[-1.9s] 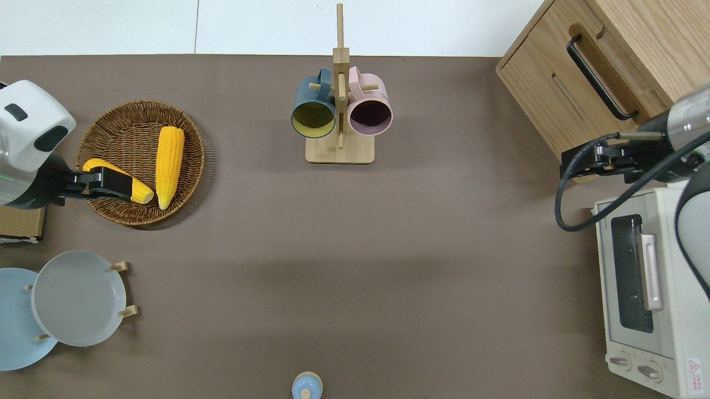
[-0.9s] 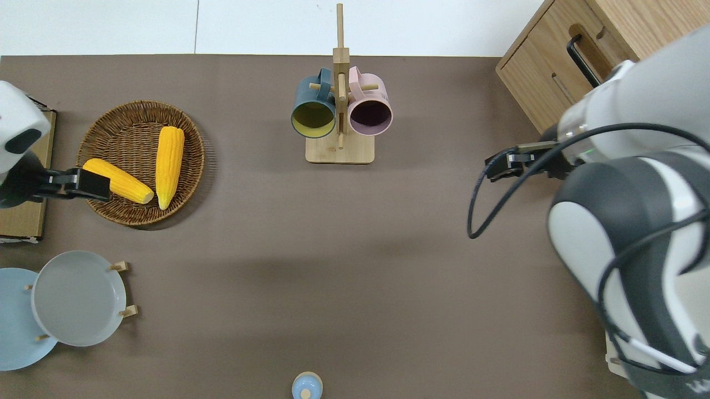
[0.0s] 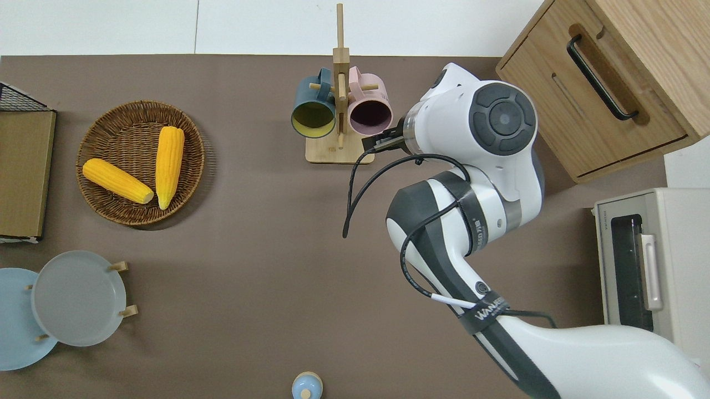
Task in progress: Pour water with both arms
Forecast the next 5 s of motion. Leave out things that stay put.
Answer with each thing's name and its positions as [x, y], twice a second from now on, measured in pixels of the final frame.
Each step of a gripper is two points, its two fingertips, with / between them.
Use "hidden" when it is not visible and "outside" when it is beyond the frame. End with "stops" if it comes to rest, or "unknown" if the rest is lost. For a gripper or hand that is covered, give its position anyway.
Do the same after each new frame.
pink mug: [369, 106] [369, 106] [369, 106] [369, 105] [372, 103] [377, 99] [397, 86] [425, 92] [439, 152] [408, 195] [317, 219]
right gripper: [364, 141]/[369, 150] [366, 123]/[378, 134] [371, 120]/[380, 129] [377, 118]/[383, 124] [384, 113]/[390, 119] [389, 109]/[394, 115] [410, 97]/[415, 104] [437, 101]/[443, 108] [444, 157]/[451, 163] [408, 192]/[414, 197] [312, 215]/[320, 217]

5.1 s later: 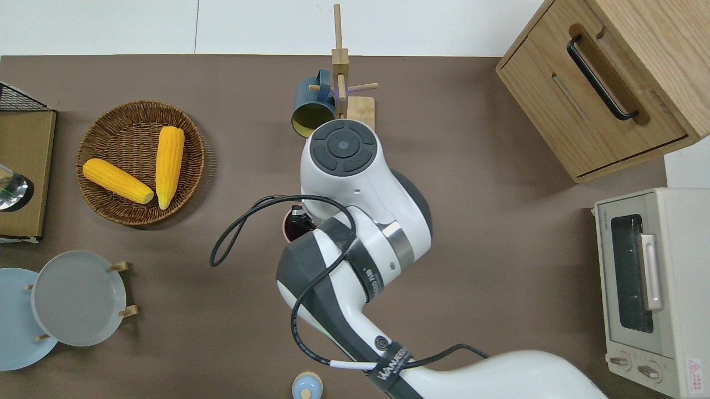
pink mug: [303, 222] [259, 219] [255, 215] stops
white bottle with metal end: [3, 183] [65, 180] [85, 186] [107, 194] [150, 204] [203, 230] [222, 255] [228, 264] [232, 265] [236, 264] [239, 263]
left gripper: outside [103, 181]/[98, 197] [118, 189]/[112, 204] [138, 199]/[132, 213] [179, 211]/[171, 224] [231, 239]/[222, 249] [250, 265]/[241, 273] [256, 273]/[247, 280] [259, 272]/[250, 278] [262, 266]/[254, 272] [265, 261]/[258, 266]
right gripper: [297, 217]/[305, 219] [256, 211]/[262, 208] [246, 209]/[254, 203] [252, 203]/[261, 197] [312, 174]/[316, 183] [443, 161]/[446, 173] [546, 163]/[548, 176] [573, 166]/[574, 180] stops

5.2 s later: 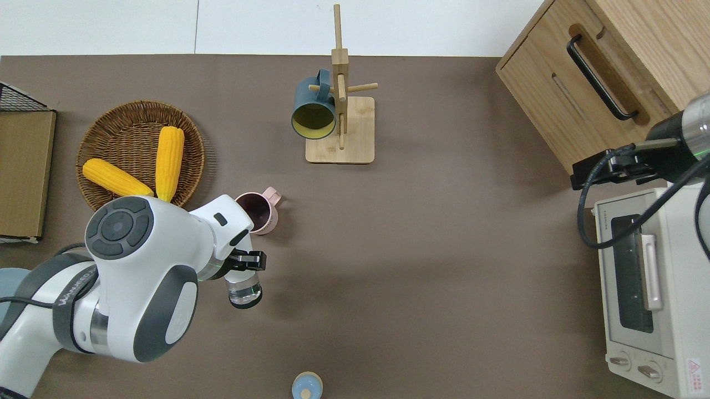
white bottle with metal end: [240, 262] [240, 259] [238, 260] [238, 261] [238, 262] [239, 262] [240, 262] [242, 260] [244, 259] [245, 256] [221, 246]
left gripper: [266, 260]/[259, 265] [267, 255]/[260, 260] [266, 255]/[259, 260] [265, 256]/[258, 261] [266, 256]/[258, 262] [266, 256]/[259, 262] [267, 256]/[259, 262] [270, 255]/[262, 260] [273, 253]/[264, 259] [274, 251]/[265, 257] [251, 246]/[242, 253]

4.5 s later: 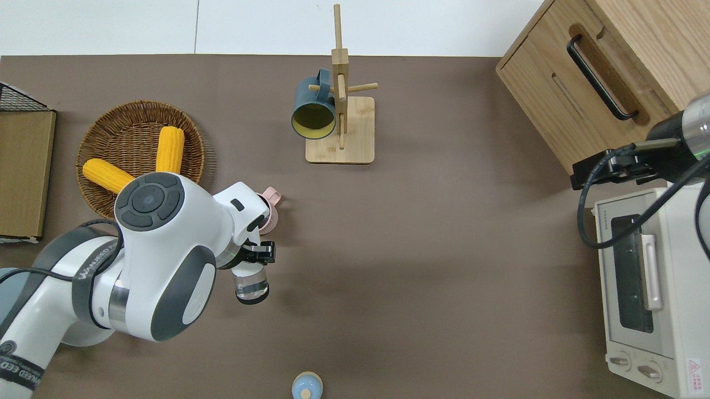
white bottle with metal end: [246, 257] [223, 247] [199, 237] [160, 212] [83, 166] [33, 140] hidden hidden hidden hidden hidden
left gripper: [275, 252]/[266, 257] [252, 246]/[243, 253] [230, 240]/[221, 249] [193, 218]/[184, 231] [117, 171]/[109, 188] [65, 143]/[59, 161] outside outside outside outside outside

